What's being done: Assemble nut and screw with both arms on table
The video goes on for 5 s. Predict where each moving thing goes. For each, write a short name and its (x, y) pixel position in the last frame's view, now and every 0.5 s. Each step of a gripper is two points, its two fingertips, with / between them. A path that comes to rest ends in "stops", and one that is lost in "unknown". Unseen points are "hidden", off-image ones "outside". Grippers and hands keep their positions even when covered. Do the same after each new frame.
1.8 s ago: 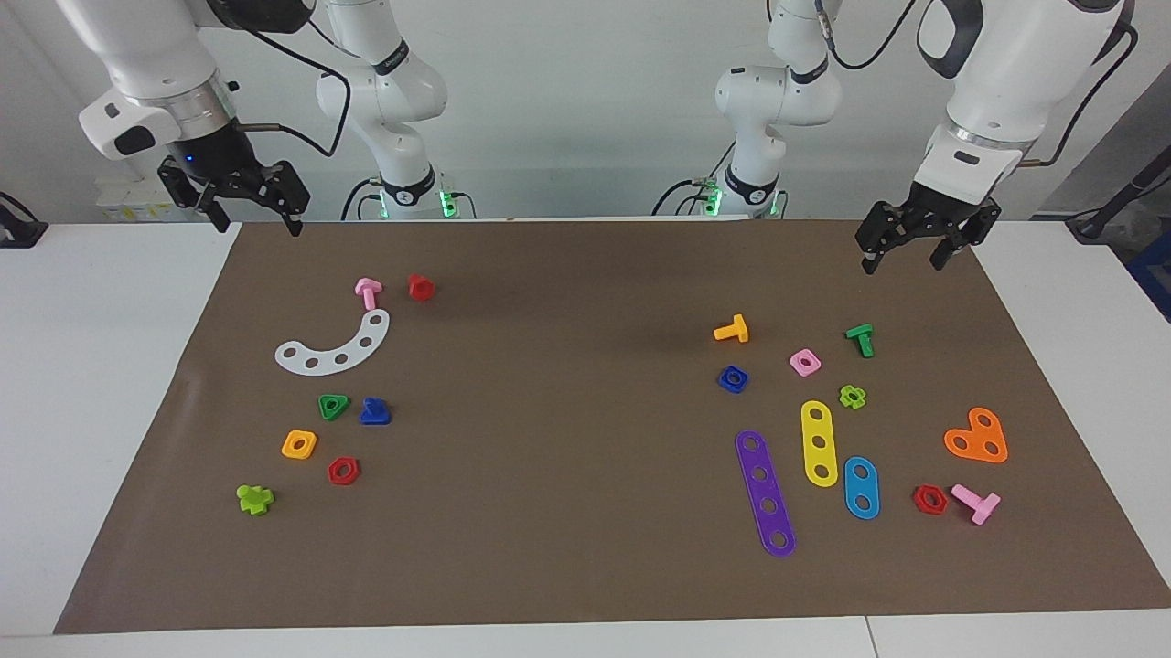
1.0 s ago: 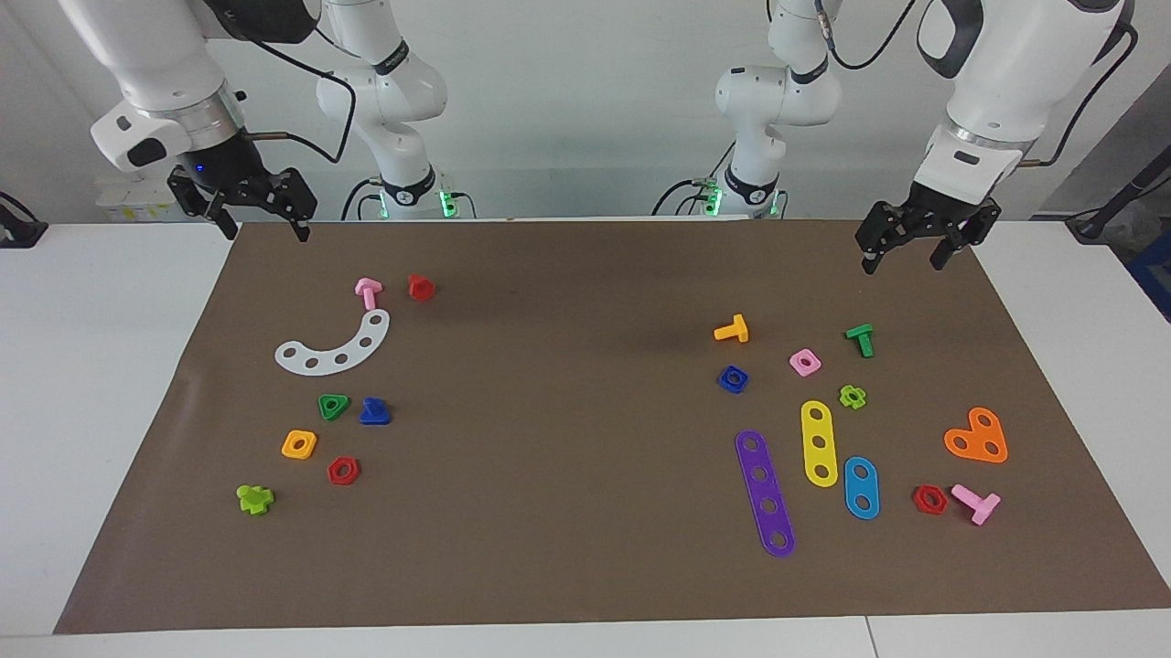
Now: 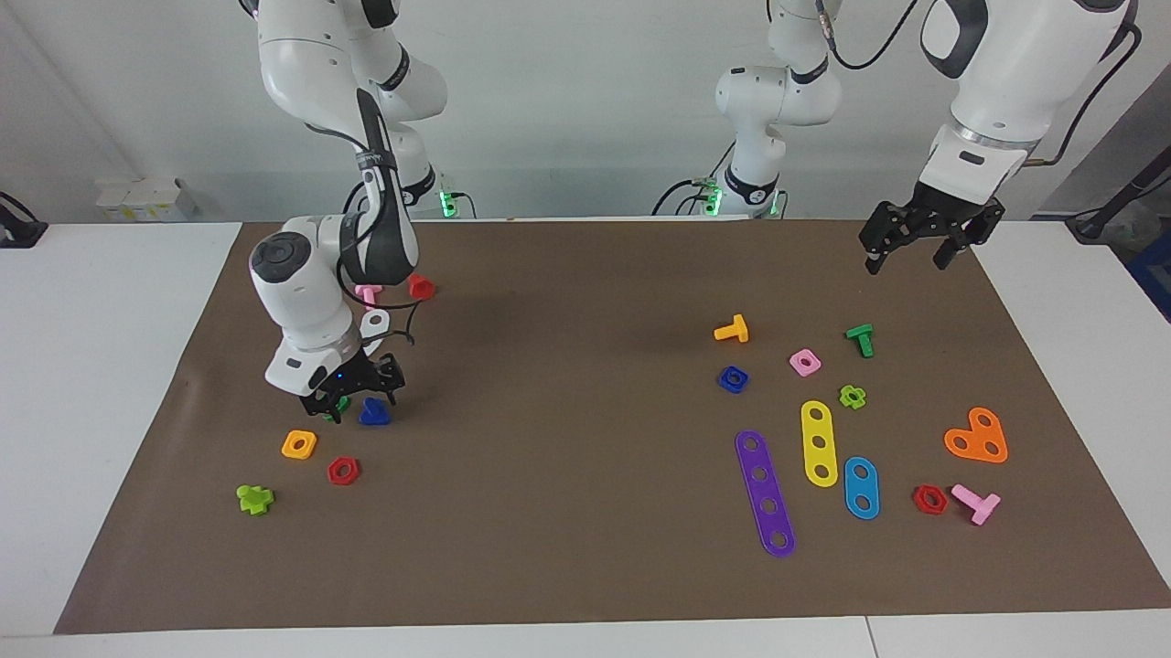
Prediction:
blue triangular-head screw: (375, 413) (375, 413) (375, 415) (419, 395) (485, 382) (595, 387) (631, 398) (633, 405) (632, 413) stops
robot's left gripper: (877, 268)/(940, 262) (879, 268)/(942, 263) (879, 268)/(942, 263) (878, 269)/(939, 264) (877, 269)/(938, 264) (872, 268)/(932, 264) (848, 295)/(904, 291) (794, 341)/(847, 340) (766, 353)/(815, 363) (726, 371)/(769, 389) (716, 365)/(753, 387)
robot's right gripper: (340, 419)/(391, 402) (360, 415)/(383, 406) (368, 413)/(379, 410) (374, 409)/(385, 406) (496, 370)/(508, 369) (594, 382)/(605, 382) (628, 399)/(638, 399) (631, 398)/(642, 398) (586, 385)/(640, 387) (401, 345)/(466, 352) (273, 290)/(338, 295)

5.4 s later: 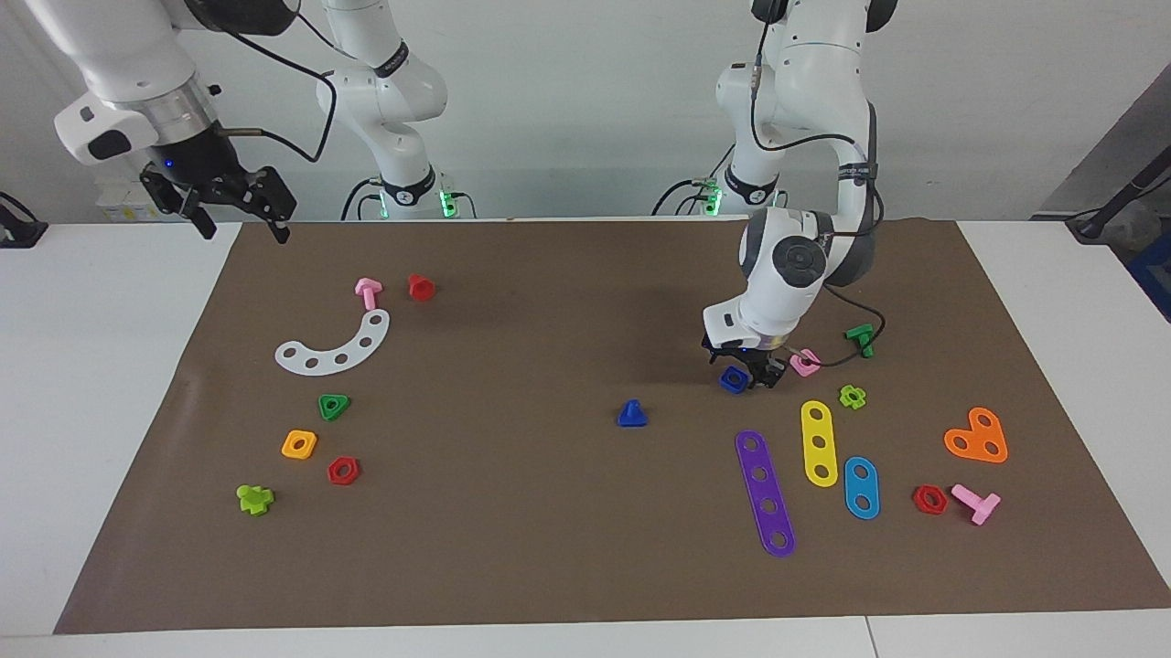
blue square nut: (734, 378) (734, 378) (730, 377) (726, 377) (728, 375) (698, 370) (647, 375) (636, 393) (637, 404) stops
robot's left gripper: (715, 363)/(751, 385) (710, 363)/(745, 385) (712, 365)/(740, 384) (718, 369)/(738, 382) (720, 372)/(743, 379) (686, 368)/(711, 368) (622, 372)/(647, 371) (623, 391)/(648, 389) (625, 400)/(649, 398) stops
robot's right gripper: (214, 234)/(282, 238) (221, 216)/(289, 219) stops

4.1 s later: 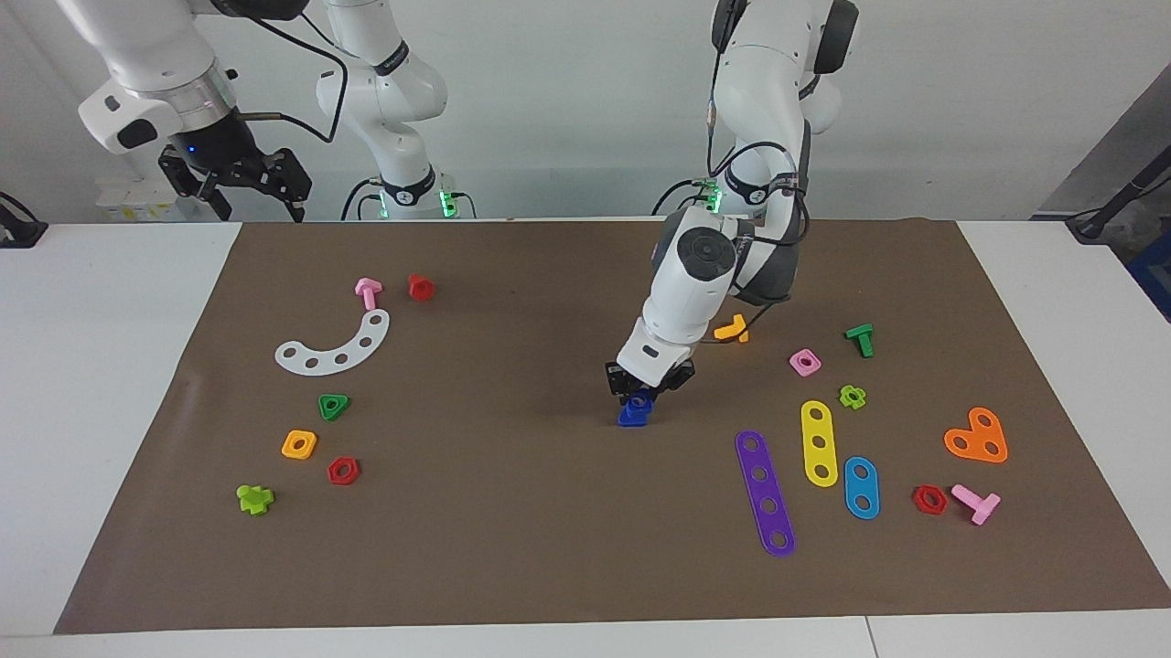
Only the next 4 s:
robot's left gripper: (624, 401)/(649, 399) (624, 403)/(648, 401) (622, 406)/(646, 404) (614, 404)/(658, 399) (691, 388)/(742, 377) (871, 317)/(927, 315) (921, 274)/(983, 278) (879, 237)/(942, 240) (881, 235)/(945, 238)

